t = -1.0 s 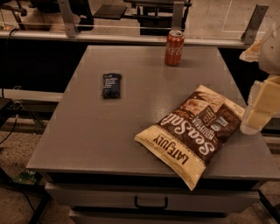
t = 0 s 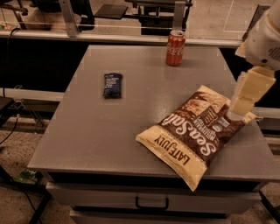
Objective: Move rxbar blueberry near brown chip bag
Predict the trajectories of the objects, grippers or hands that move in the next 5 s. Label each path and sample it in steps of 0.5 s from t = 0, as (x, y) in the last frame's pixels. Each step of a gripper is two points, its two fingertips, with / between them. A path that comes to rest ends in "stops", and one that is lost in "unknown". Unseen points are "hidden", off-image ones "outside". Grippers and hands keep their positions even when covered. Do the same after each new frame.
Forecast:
robot gripper with yellow fingers: (234, 117)/(237, 53) (205, 102)/(221, 50) (178, 93)/(202, 50) (151, 84)/(184, 51) (138, 83)/(177, 49) (136, 83)/(177, 50) (130, 83)/(172, 52) (111, 82)/(156, 56) (98, 82)/(146, 60) (93, 84)/(139, 69) (92, 85)/(130, 76)

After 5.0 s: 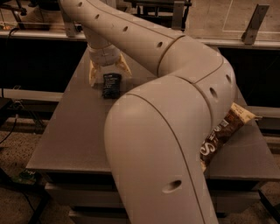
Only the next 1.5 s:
robot gripper with yellow fingers: (92, 85)/(130, 76) (98, 85)/(124, 79) (105, 86)/(119, 82) (109, 86)/(115, 84)

